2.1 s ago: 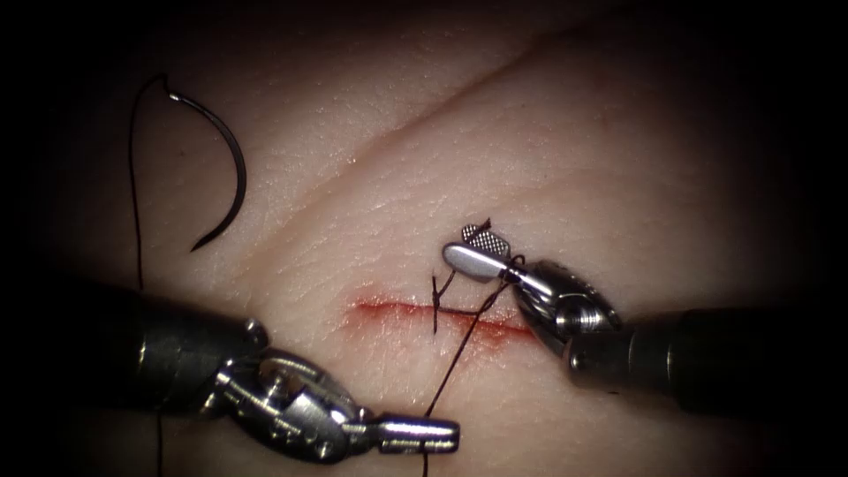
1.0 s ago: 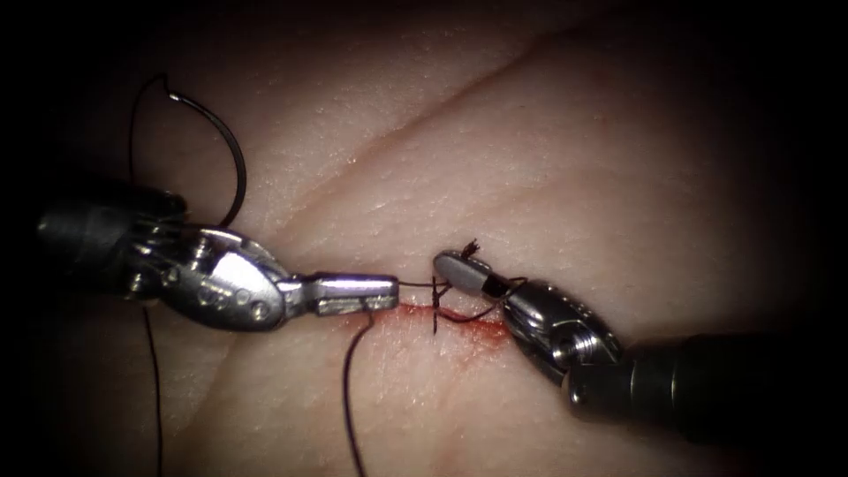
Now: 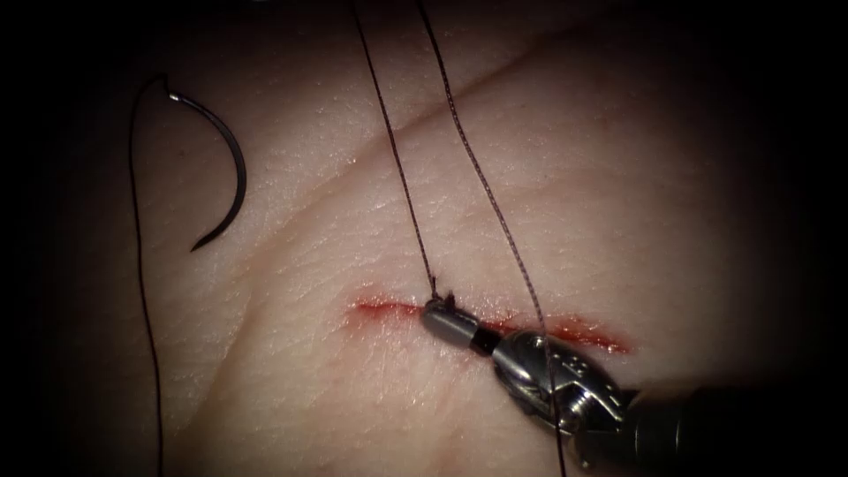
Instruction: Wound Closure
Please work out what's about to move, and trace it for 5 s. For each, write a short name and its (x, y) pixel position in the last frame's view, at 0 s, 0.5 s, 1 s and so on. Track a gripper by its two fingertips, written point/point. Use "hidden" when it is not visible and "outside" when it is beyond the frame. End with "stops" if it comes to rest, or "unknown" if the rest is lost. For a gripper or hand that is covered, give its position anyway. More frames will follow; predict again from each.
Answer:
black suture thread: (404, 192) (404, 192) (404, 192) (395, 192) (374, 192) (386, 192) (407, 192) (426, 192) (446, 192) (461, 192) (453, 196)
short black suture tail: (447, 307) (445, 315) (445, 323) (458, 345) (460, 357) stops
left gripper: outside outside outside outside outside outside (502, 27)/(508, 53) (530, 37)/(535, 65) (558, 48)/(562, 78) (580, 57)/(584, 89) (563, 63)/(567, 95)
right gripper: (423, 313)/(428, 305) (423, 319)/(429, 312) (424, 327)/(429, 321) (402, 391)/(431, 339) (413, 425)/(449, 352) (407, 371)/(441, 298) (394, 311)/(426, 241) (377, 302)/(409, 233) (360, 292)/(391, 226) (344, 285)/(375, 220) (360, 277)/(374, 243)

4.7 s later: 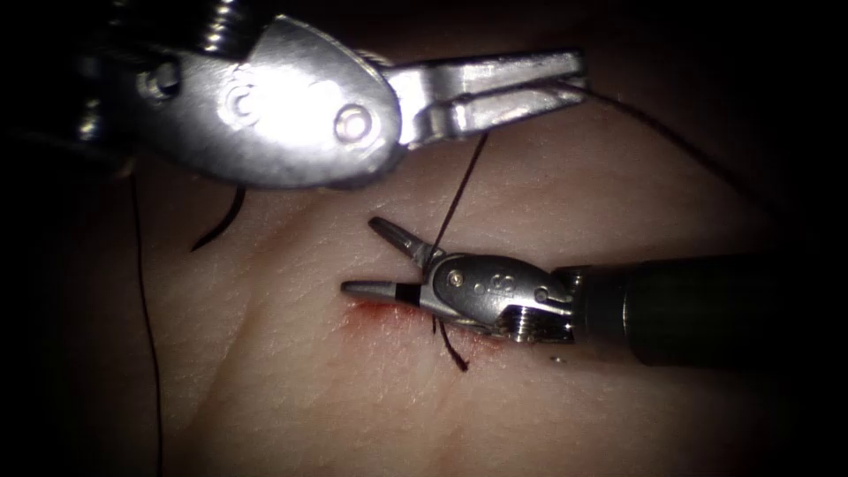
black suture thread: (461, 192) (448, 199) (252, 311) (207, 311) (162, 311) (150, 344) (265, 335) (209, 346) (159, 372) stops
left gripper: (580, 61)/(584, 93) (551, 64)/(555, 97) (260, 215)/(265, 241) outside outside (54, 313)/(40, 444) (268, 278)/(274, 438) (238, 294)/(201, 454) (146, 114)/(133, 255) (170, 45)/(182, 168) (301, 190)/(320, 315)
right gripper: (341, 286)/(370, 220) (374, 270)/(378, 258) (470, 330)/(490, 260) (479, 336)/(500, 266) (488, 342)/(510, 272) (489, 346)/(510, 277) (493, 352)/(514, 283) (493, 357)/(515, 286) (480, 358)/(502, 287) (483, 363)/(505, 291) (513, 358)/(529, 295)

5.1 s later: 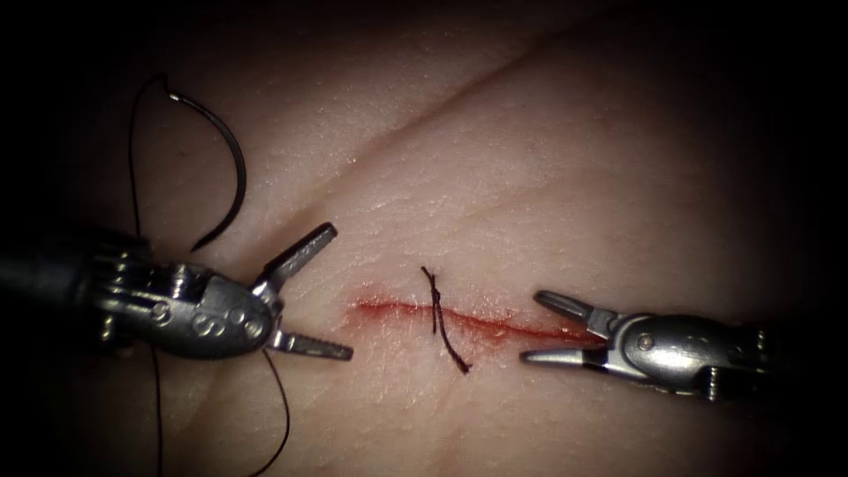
short black suture tail: (460, 359) (460, 359) (460, 359) (461, 363) (456, 364) (440, 367) (438, 366) (439, 367) (440, 361) stops
left gripper: (331, 228)/(351, 354) (444, 331)/(460, 416) (470, 331)/(481, 395) (471, 330)/(476, 379) (477, 350)/(481, 363) (459, 351)/(463, 365) (457, 351)/(461, 365) (461, 353)/(463, 366) (464, 350)/(466, 364) stops
right gripper: (519, 356)/(535, 295) (527, 350)/(542, 290) (526, 350)/(541, 289) (523, 348)/(538, 289) (523, 346)/(538, 285) (505, 338)/(516, 271) (459, 331)/(463, 256) (430, 330)/(427, 263) (425, 338)/(419, 272) (404, 349)/(395, 286) (388, 355)/(373, 296)

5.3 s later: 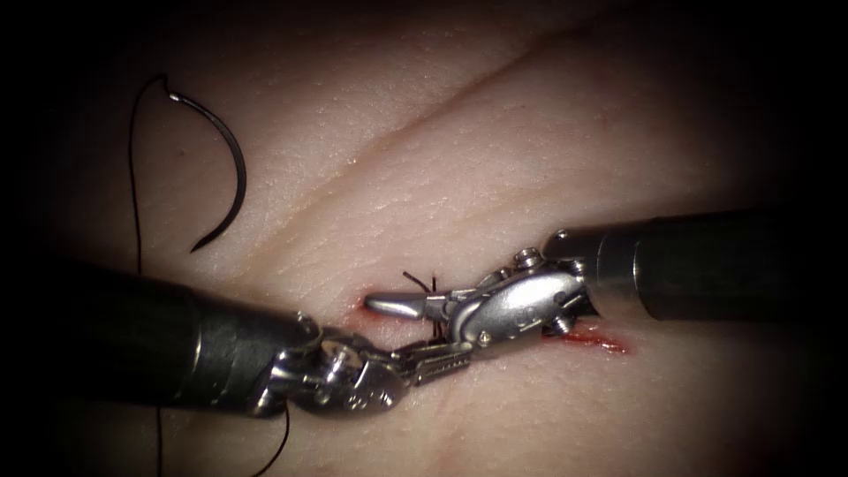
short black suture tail: (441, 356) (441, 365) (404, 366) (223, 338) (110, 316) (107, 300) (106, 307) (97, 306) stops
left gripper: (469, 347)/(470, 362) (467, 355)/(468, 369) (428, 355)/(430, 370) (245, 329)/(249, 344) (130, 307)/(136, 321) (122, 292)/(131, 315) (105, 291)/(133, 359) (65, 323)/(92, 402) (74, 303)/(103, 392) (126, 231)/(173, 322) (178, 158)/(243, 252)
right gripper: (383, 358)/(366, 302) (375, 350)/(366, 319) (382, 344)/(381, 327) (452, 351)/(453, 300) (505, 355)/(507, 282) (527, 357)/(529, 288) (540, 361)/(541, 299) (543, 355)/(546, 298) (550, 350)/(558, 272) (573, 359)/(584, 279) (597, 369)/(611, 286)

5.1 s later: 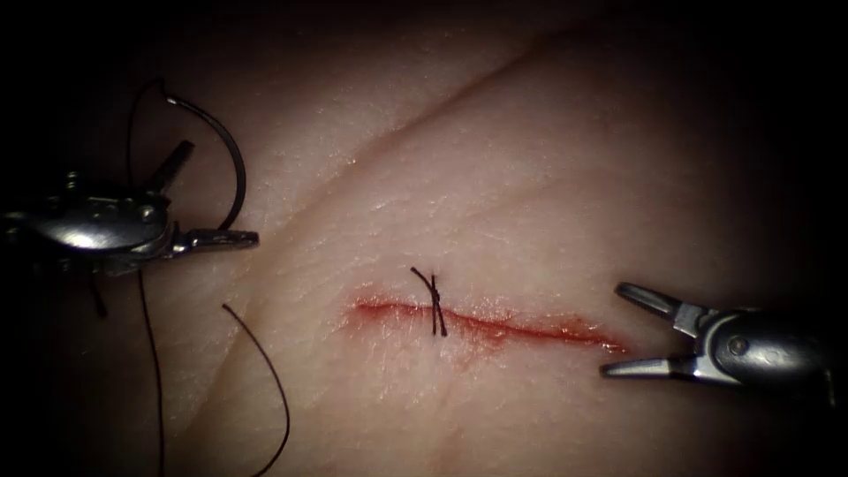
curved suture needle: (236, 167) (236, 167) (236, 167) (246, 164) (272, 157) (328, 148) (405, 163) (485, 195) (509, 208) (515, 212) (521, 217)
black suture thread: (155, 378) (155, 378) (155, 378) (163, 369) (182, 347) (205, 318) (245, 289) (294, 264) (305, 260) (309, 259) (312, 259)
left gripper: (188, 143)/(257, 238) (206, 155)/(270, 246) (222, 173)/(277, 261) (231, 188)/(271, 256) (243, 199)/(260, 233) (289, 199)/(301, 222) (362, 217)/(378, 241) (437, 253)/(455, 275) (460, 265)/(478, 288) (465, 266)/(483, 288) (455, 266)/(477, 291)
right gripper: (602, 371)/(616, 288) (591, 376)/(607, 295) (581, 385)/(596, 304) (580, 387)/(595, 307) (582, 389)/(599, 309) (595, 360)/(613, 281) (586, 306)/(612, 234) (557, 249)/(597, 189) (526, 218)/(576, 163) (485, 203)/(539, 150) (480, 176)/(519, 138)

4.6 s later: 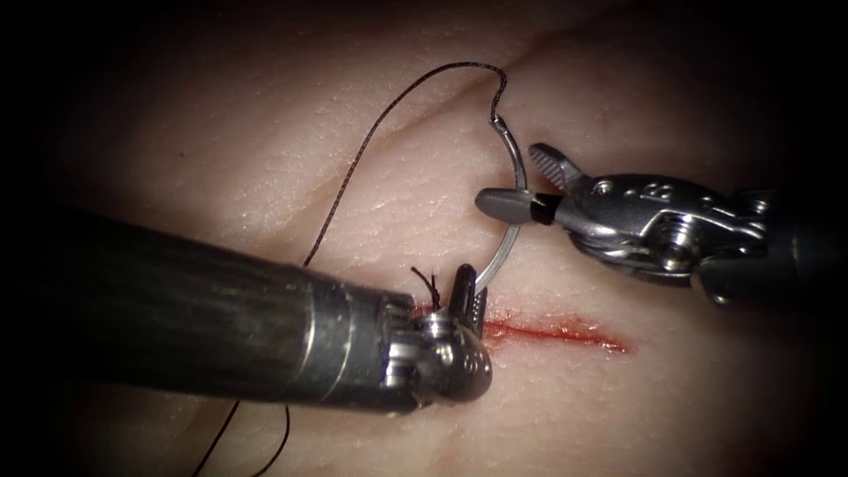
curved suture needle: (517, 213) (523, 217) (542, 227) (575, 249) (559, 274) (542, 288) (527, 297) (516, 302) (511, 294) (505, 283) (500, 288)
black suture thread: (310, 258) (313, 259) (329, 266) (359, 281) (353, 280) (341, 269) (333, 263) (329, 266) (314, 265) (297, 262) (292, 265)
left gripper: (466, 266)/(484, 288) (452, 266)/(475, 292) (458, 273)/(496, 330) (486, 277)/(547, 395) (512, 260)/(550, 380) (527, 264)/(540, 360) (534, 287)/(536, 334) (541, 301)/(541, 323) (539, 295)/(538, 315) (534, 286)/(531, 306) (529, 288)/(526, 307)
right gripper: (477, 200)/(531, 147) (480, 169)/(516, 136) (500, 154)/(523, 132) (538, 167)/(555, 141) (529, 196)/(538, 163) (516, 217)/(520, 181) (501, 228)/(504, 191) (496, 247)/(504, 174) (496, 254)/(512, 163) (496, 250)/(514, 166) (501, 256)/(515, 170)

